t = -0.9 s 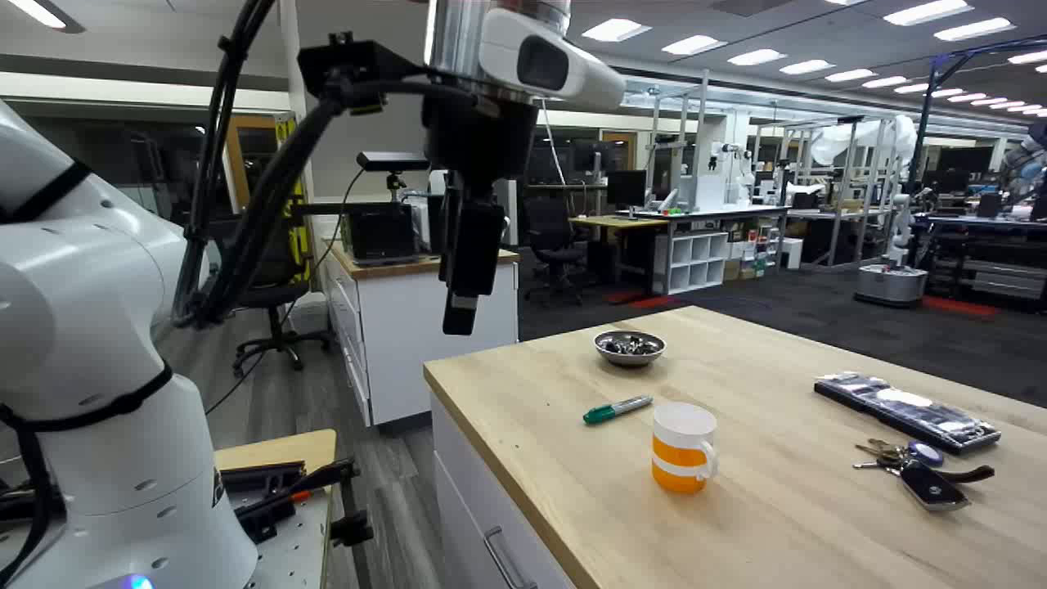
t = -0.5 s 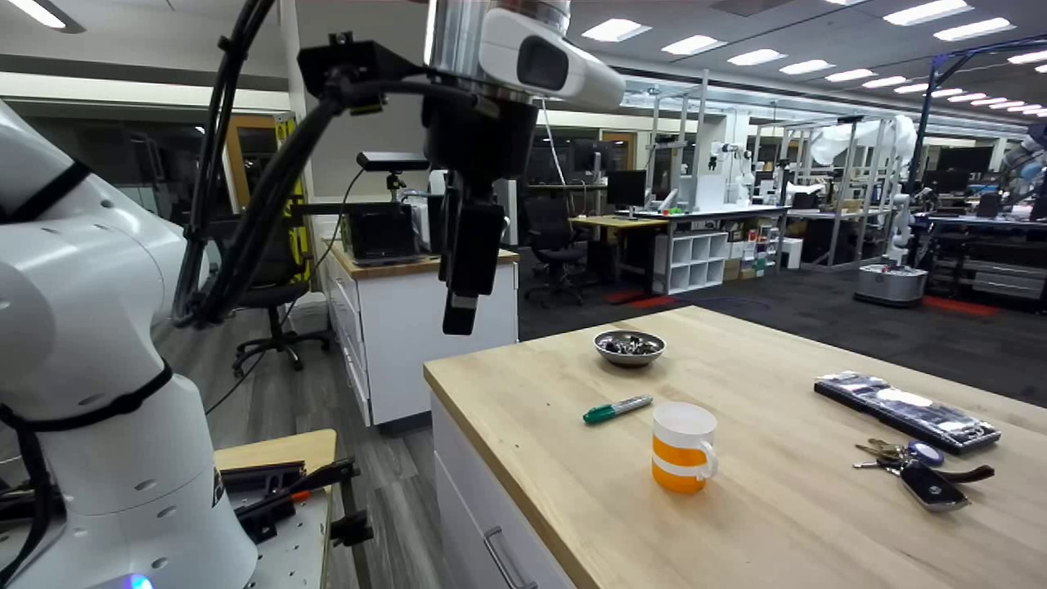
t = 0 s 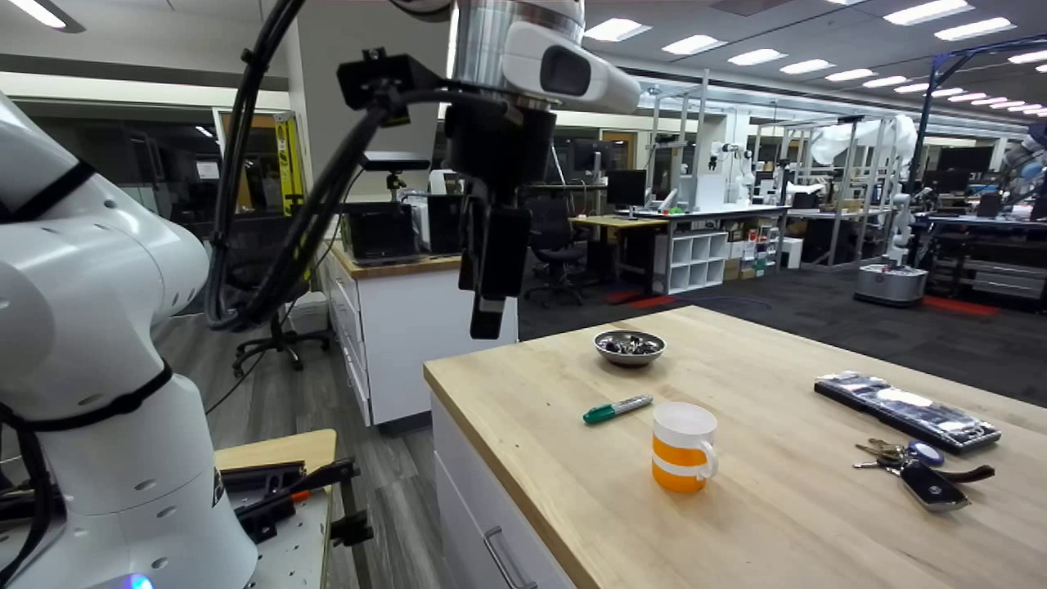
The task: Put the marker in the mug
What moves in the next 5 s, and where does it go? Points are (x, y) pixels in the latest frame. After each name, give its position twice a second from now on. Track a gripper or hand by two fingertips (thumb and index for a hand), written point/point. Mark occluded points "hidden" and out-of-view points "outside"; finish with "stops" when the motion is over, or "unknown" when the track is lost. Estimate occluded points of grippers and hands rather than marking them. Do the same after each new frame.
black robot gripper: (484, 337)/(466, 290) (550, 358)/(515, 320) (583, 367)/(546, 339) (594, 363)/(561, 339) (596, 364)/(563, 341) (604, 372)/(569, 350) (614, 389)/(577, 366) (622, 403)/(582, 380) (621, 416)/(582, 390) (616, 421)/(585, 399) (609, 417)/(594, 406)

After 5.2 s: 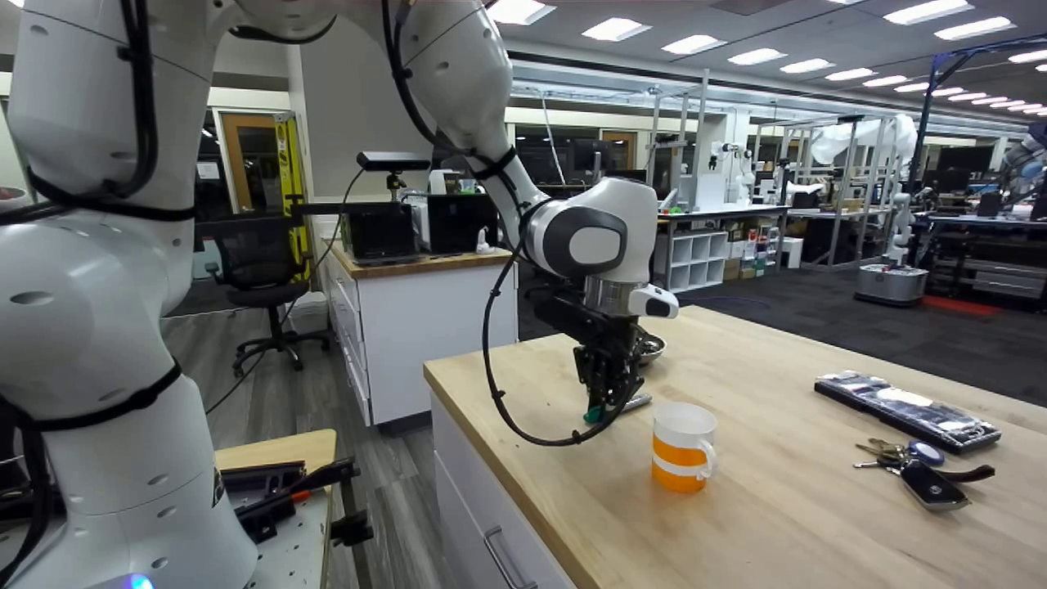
green marker: (617, 409) (623, 389) (622, 355) (624, 338) (630, 322) (635, 336) (646, 363) (658, 363) (660, 370) (658, 387) (662, 404)
black robot gripper: (607, 416)/(597, 409) (613, 397)/(603, 391) (610, 363)/(600, 357) (612, 347)/(606, 339) (617, 326)/(612, 317) (626, 336)/(619, 326) (640, 360)/(632, 350) (653, 359)/(645, 349) (658, 367)/(649, 357) (659, 384)/(648, 373) (671, 396)/(647, 379)
human hand: outside (15, 175)/(21, 196) outside outside outside (19, 162)/(38, 180) (52, 165)/(73, 183) (69, 168)/(91, 185) (77, 181)/(98, 195) (80, 188)/(100, 203) outside

